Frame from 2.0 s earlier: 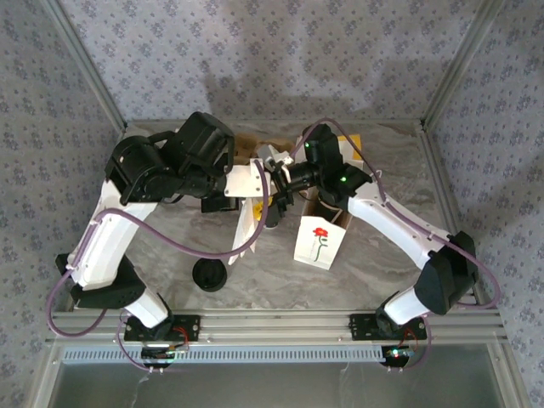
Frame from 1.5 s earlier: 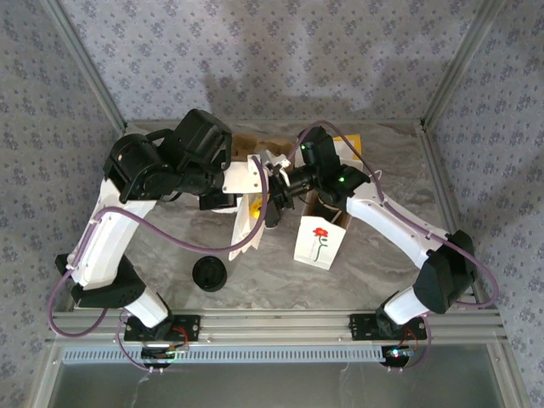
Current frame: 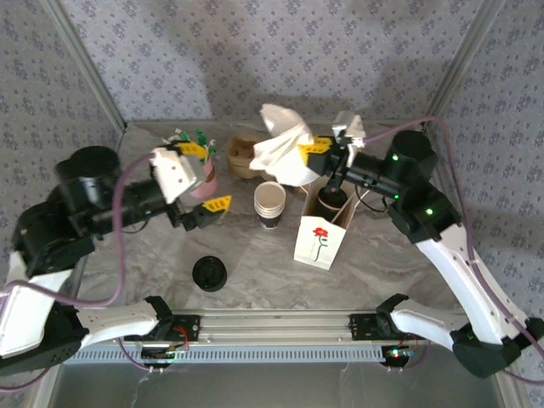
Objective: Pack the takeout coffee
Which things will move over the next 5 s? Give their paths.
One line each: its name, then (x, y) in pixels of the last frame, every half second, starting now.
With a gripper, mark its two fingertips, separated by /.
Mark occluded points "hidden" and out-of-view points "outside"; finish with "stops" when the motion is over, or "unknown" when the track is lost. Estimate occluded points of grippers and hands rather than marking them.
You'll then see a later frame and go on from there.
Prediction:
white paper napkin: (285, 147) (332, 140) (356, 129) (345, 115) (343, 123) (348, 139) (351, 151) (352, 157) (343, 155) (329, 154) (330, 159)
robot's left gripper: (210, 154)/(231, 194) (260, 160)/(277, 195) (263, 149)/(286, 178) (265, 151)/(289, 177) (260, 148)/(285, 175) (260, 150)/(285, 176) (260, 151)/(285, 176) (259, 153)/(284, 179) (256, 154)/(282, 179) stops
robot's right gripper: (301, 146)/(301, 146) (363, 135)/(364, 134) (379, 131)/(379, 131) (358, 116)/(358, 116) (356, 136)/(356, 136) (358, 154)/(358, 154) (354, 164)/(354, 164) (363, 169)/(363, 169) (347, 169)/(348, 169) (334, 161)/(335, 162) (334, 163)/(334, 163)

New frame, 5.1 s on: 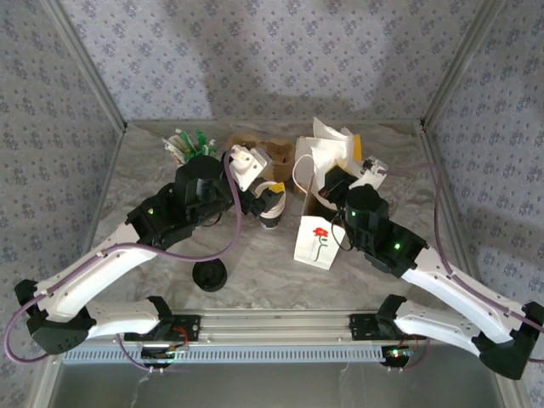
white paper napkin: (331, 160) (327, 165) (318, 168) (314, 173) (317, 180) (316, 188) (317, 194) (319, 196) (322, 187) (326, 187) (326, 189)
robot's right gripper: (335, 166)/(335, 166) (333, 175)/(333, 176) (324, 181)/(324, 181) (318, 184)/(318, 184) (320, 195)/(320, 195) (324, 185)/(331, 187) (317, 172)/(341, 174) (318, 178)/(350, 175) (322, 175)/(343, 176) (331, 182)/(333, 182) (332, 193)/(333, 193)

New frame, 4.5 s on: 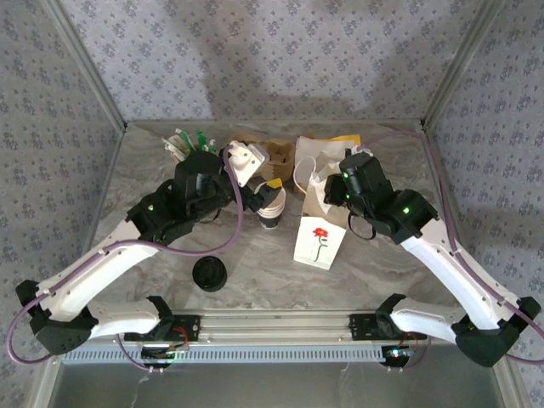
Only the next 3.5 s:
robot's left gripper: (250, 154)/(277, 179) (251, 154)/(277, 179) (252, 154)/(278, 179) (249, 152)/(277, 177) (150, 137)/(192, 141) (125, 211)/(159, 203) (152, 213)/(182, 210) (152, 197)/(180, 194)
robot's right gripper: (331, 182)/(333, 183) (332, 193)/(333, 193) (320, 196)/(324, 197) (326, 180)/(345, 182) (405, 144)/(428, 155) (409, 208)/(431, 223) (374, 201)/(400, 206) (364, 194)/(393, 195)

